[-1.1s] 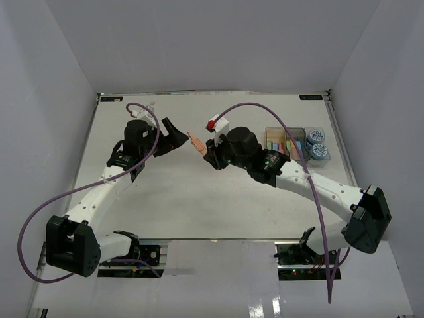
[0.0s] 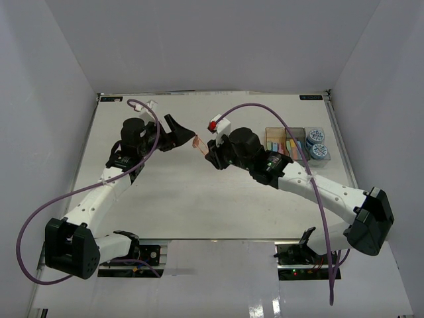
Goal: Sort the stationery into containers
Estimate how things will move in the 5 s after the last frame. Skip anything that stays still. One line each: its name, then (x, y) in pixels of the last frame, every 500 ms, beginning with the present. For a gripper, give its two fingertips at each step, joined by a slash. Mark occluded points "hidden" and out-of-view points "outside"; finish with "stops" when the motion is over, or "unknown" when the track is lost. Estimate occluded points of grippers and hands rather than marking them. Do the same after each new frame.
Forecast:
orange highlighter: (201, 146) (201, 141) (202, 141) (210, 148) (212, 144) (209, 144) (207, 142) (208, 142) (211, 141) (216, 142) (261, 128)
robot's left gripper: (180, 138)/(194, 133) (187, 143)/(202, 140) (187, 143)/(202, 141) (190, 142)/(206, 142) (187, 121)/(204, 124) (194, 131)/(203, 134) (200, 136)/(202, 136) (201, 136)/(203, 136) (204, 135)/(206, 136) (196, 133)/(209, 136) (169, 129)/(190, 132)
robot's right gripper: (206, 155)/(210, 152) (208, 153)/(211, 150) (208, 153)/(212, 149) (212, 155)/(215, 152) (217, 151)/(220, 147) (213, 149)/(216, 144) (211, 150)/(214, 145) (211, 148)/(214, 143) (213, 147)/(215, 142) (221, 148)/(224, 144) (264, 138)/(268, 136)

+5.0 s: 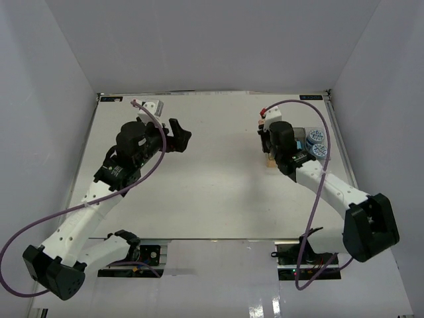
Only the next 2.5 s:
orange highlighter: (262, 128) hidden (272, 150) stops
robot's left gripper: (169, 129)/(190, 132) (157, 142)/(179, 144) (151, 139)/(175, 140) (98, 128)/(126, 125) (100, 155)/(127, 152) (107, 162)/(132, 158)
robot's right gripper: (264, 138)/(268, 136) (271, 150)/(278, 150) (276, 131)/(299, 132) (334, 137)/(366, 138) (325, 160)/(356, 158) (317, 160)/(347, 157)

